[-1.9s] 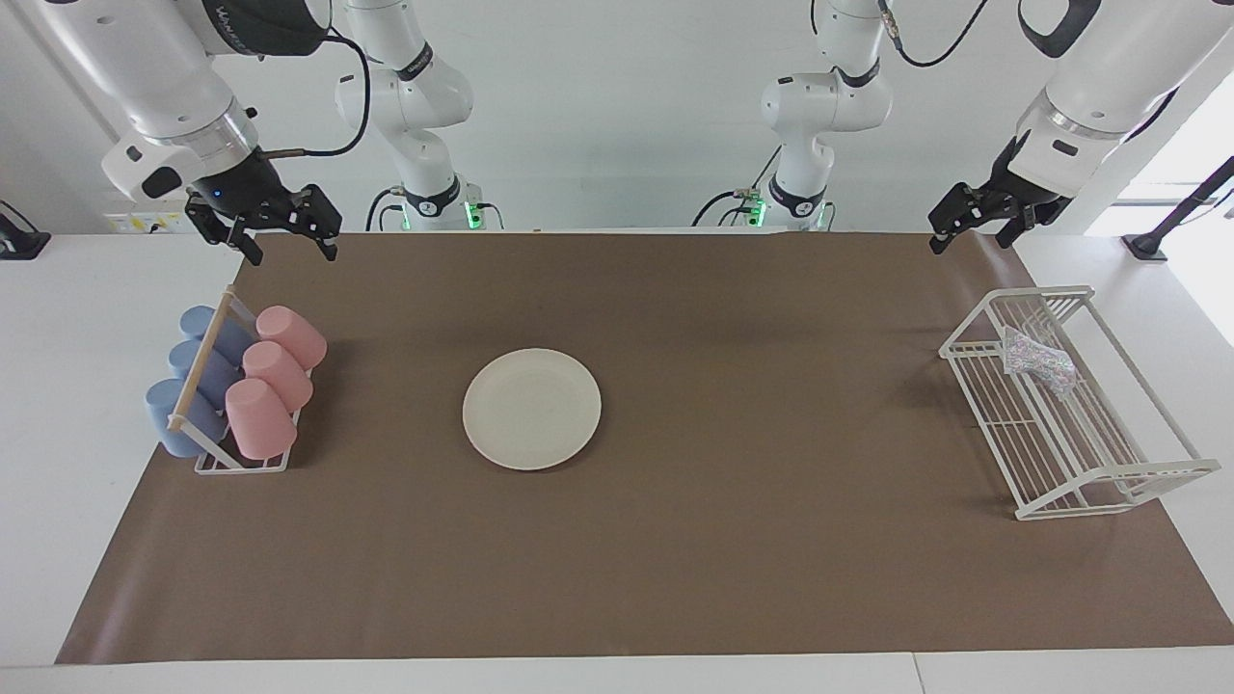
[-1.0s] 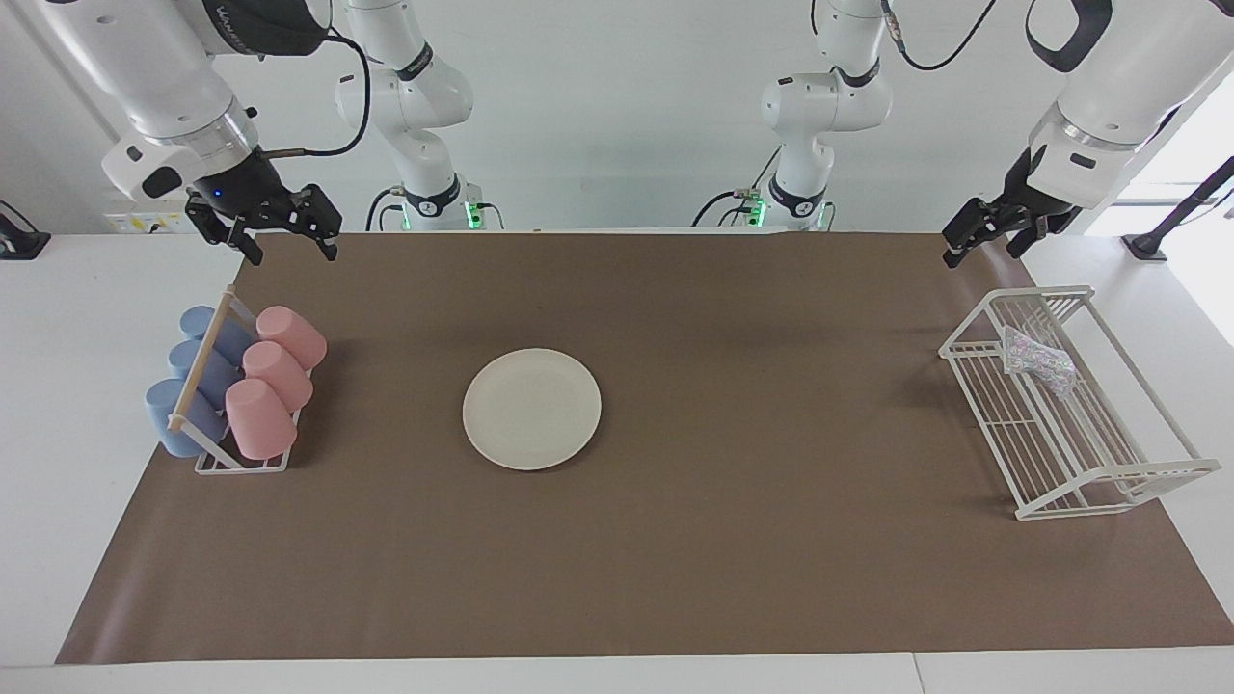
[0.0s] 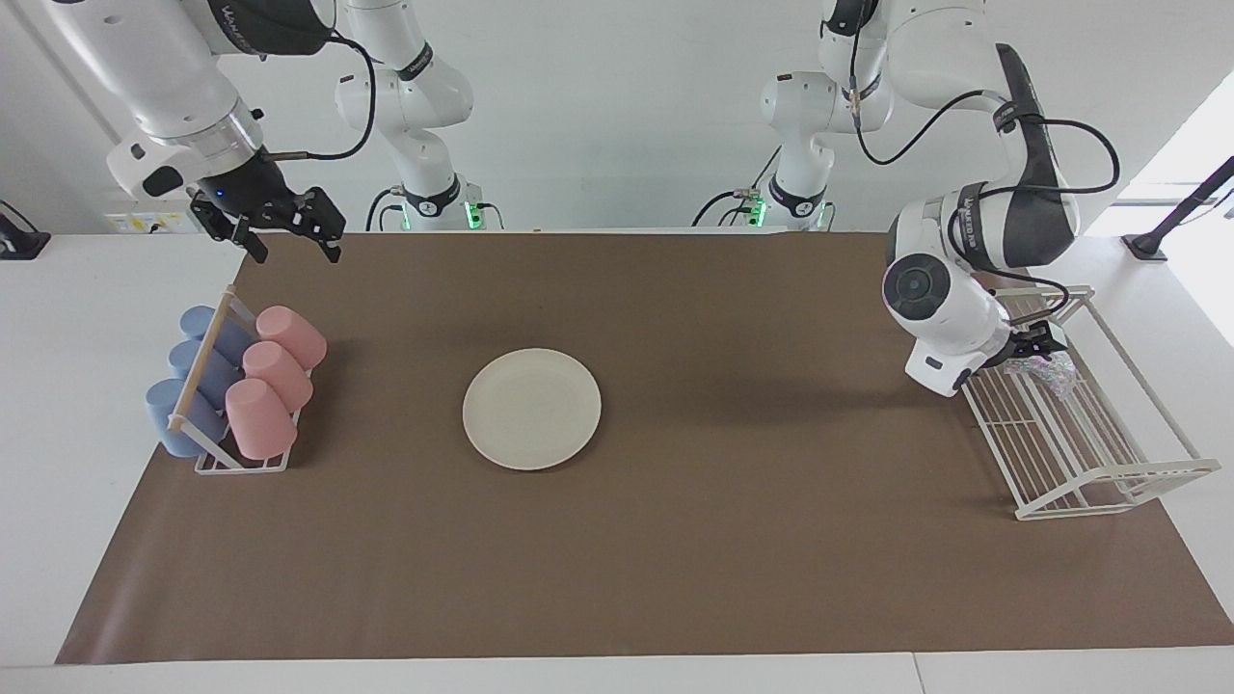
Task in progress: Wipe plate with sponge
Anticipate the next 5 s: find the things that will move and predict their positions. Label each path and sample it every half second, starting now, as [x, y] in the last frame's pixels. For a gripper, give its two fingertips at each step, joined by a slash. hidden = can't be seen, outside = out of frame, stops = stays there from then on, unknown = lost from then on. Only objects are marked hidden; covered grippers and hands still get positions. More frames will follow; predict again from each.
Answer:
silvery mesh sponge: [1037, 360] [1037, 360] [1037, 360] [1037, 360] [1012, 358] [919, 324] [842, 292] [790, 257] [735, 219] [698, 204] [686, 195]
robot's left gripper: [979, 368]/[1046, 352] [990, 369]/[1054, 351] [993, 365]/[1050, 346] [1022, 358]/[1026, 356] [1002, 357]/[1006, 355] [906, 316]/[909, 315] [868, 283]/[870, 282] [818, 246]/[819, 247] [766, 212]/[766, 214] [722, 200]/[722, 203] [711, 192]/[711, 195]
robot's right gripper: [265, 258]/[333, 258] [325, 240]/[373, 264] [391, 218]/[413, 259] [452, 197]/[471, 241] [494, 184]/[507, 231] [525, 176]/[538, 222] [564, 172]/[573, 216] [580, 165]/[590, 210] [613, 168]/[623, 210] [657, 161]/[669, 200] [673, 167]/[687, 202]

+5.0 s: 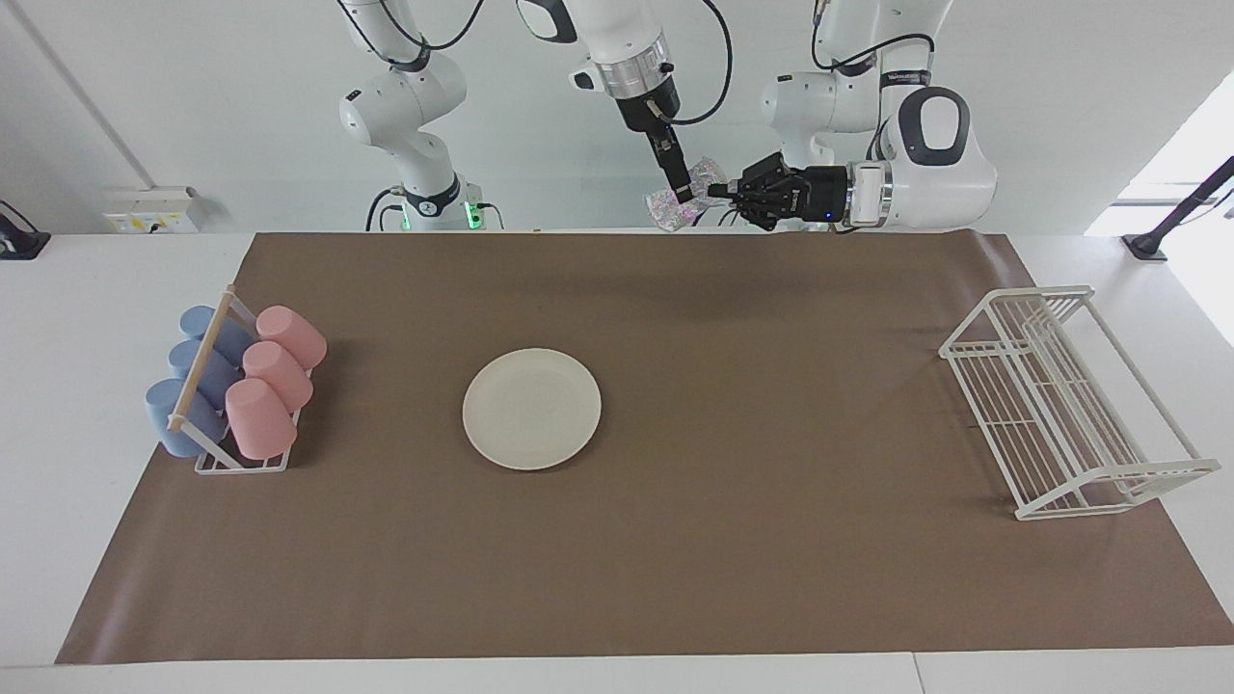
silvery mesh sponge: [686, 195] [686, 194] [686, 193] [688, 191] [687, 191] [681, 194] [656, 216] [595, 294] [541, 367] [551, 384] [511, 404]
robot's left gripper: [712, 192]/[712, 195] [713, 192]/[713, 195] [714, 190]/[713, 193] [714, 188]/[714, 191] [713, 186]/[713, 189] [714, 179]/[713, 197] [724, 176]/[728, 218] [753, 207]/[769, 242] [773, 243]/[801, 267] [802, 278]/[843, 287] [823, 290]/[865, 294]
robot's right gripper: [672, 167]/[686, 202] [672, 171]/[685, 205] [681, 176]/[694, 208] [686, 184]/[699, 214] [695, 200]/[702, 210] [687, 208]/[690, 211] [677, 214]/[679, 217] [607, 307]/[610, 310] [547, 374]/[549, 378] [557, 390]/[560, 394] [515, 409]/[518, 412]

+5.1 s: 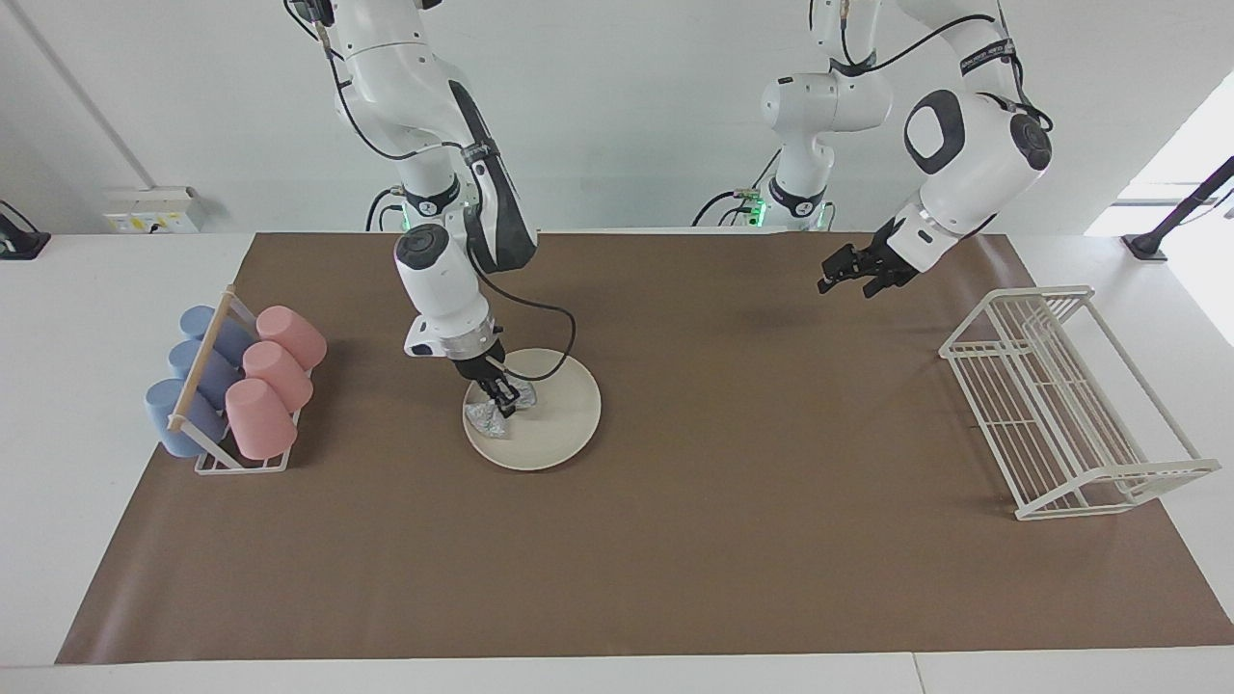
silvery mesh sponge: [499, 409] [533, 398] [538, 397] [518, 405] [532, 401] [558, 392] [569, 337] [597, 244] [633, 197] [645, 195] [646, 195]
robot's left gripper: [823, 290]/[865, 294] [823, 291]/[865, 294] [823, 291]/[865, 295] [824, 291]/[866, 295] [824, 291]/[866, 295] [826, 293]/[868, 296] [817, 292]/[855, 295] [777, 266]/[790, 278] [731, 206]/[731, 231] [688, 184]/[694, 210] [692, 183]/[695, 204]
robot's right gripper: [506, 412]/[509, 416] [534, 402]/[537, 406] [558, 396]/[561, 399] [510, 416]/[513, 419] [533, 408]/[536, 411] [560, 399]/[563, 402] [577, 355]/[580, 359] [589, 247]/[592, 252] [637, 210]/[639, 214] [649, 209]/[651, 213] [649, 209]/[651, 213]

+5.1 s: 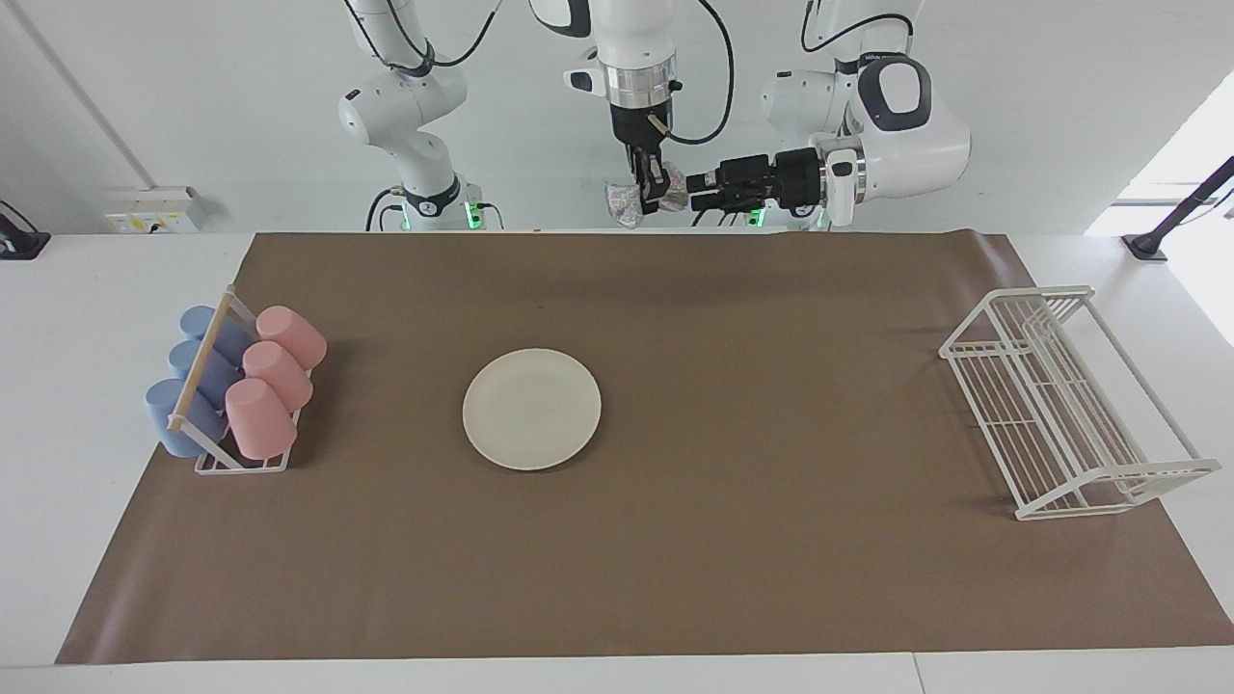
silvery mesh sponge: [646, 195] [646, 195] [646, 195] [655, 205] [700, 243] [762, 280] [821, 285] [900, 276] [967, 300] [1013, 342] [1042, 369]
robot's left gripper: [689, 184]/[693, 203] [676, 195]/[676, 196] [678, 192]/[678, 193] [685, 197]/[685, 198] [725, 235]/[725, 236] [781, 273]/[782, 272] [832, 275]/[835, 274] [900, 256]/[903, 255] [979, 274]/[981, 272] [1011, 341]/[1013, 339] [1024, 364]/[1026, 363]
robot's right gripper: [649, 209]/[651, 213] [648, 210]/[650, 214] [640, 204]/[650, 222] [590, 208]/[627, 239] [485, 221]/[539, 244] [376, 248]/[441, 258] [279, 258]/[350, 260] [261, 256]/[332, 256] stops

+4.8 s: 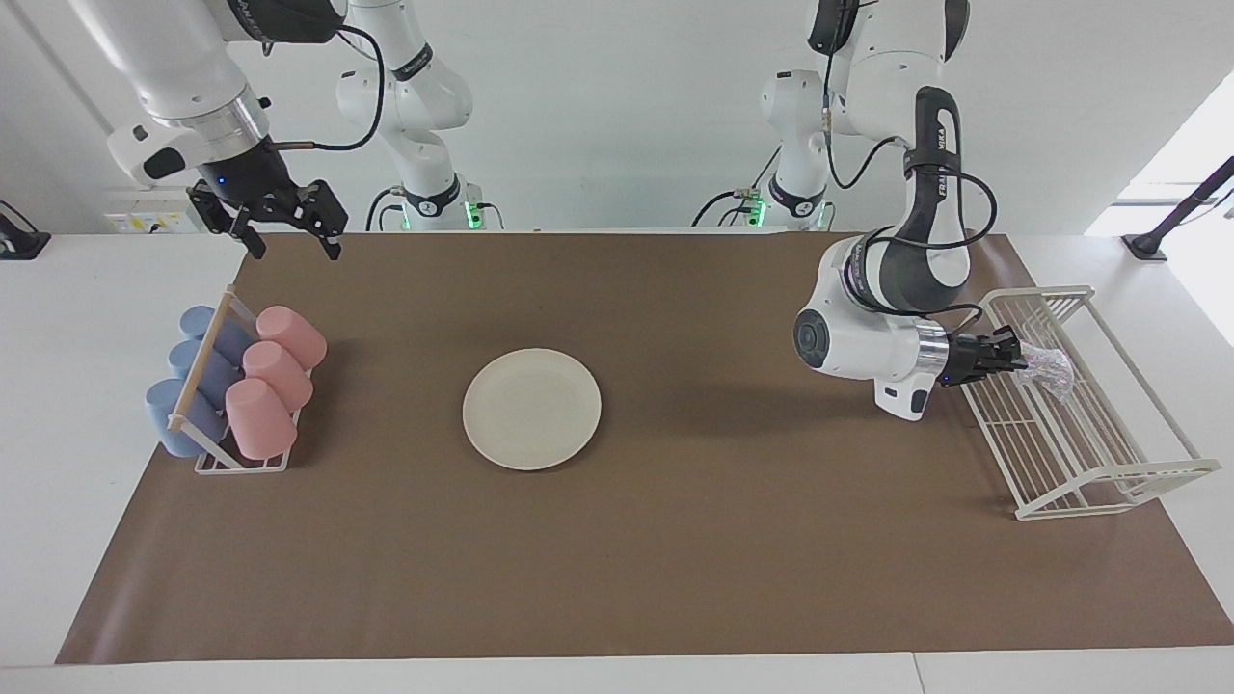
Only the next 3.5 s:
robot's left gripper: [1021, 363]/[1024, 362] [1025, 365]/[1028, 364] [1012, 375]/[1043, 357] [997, 382]/[1051, 351] [984, 342]/[1046, 306] [960, 250]/[1017, 232] [931, 241]/[986, 229] [933, 247]/[989, 236]

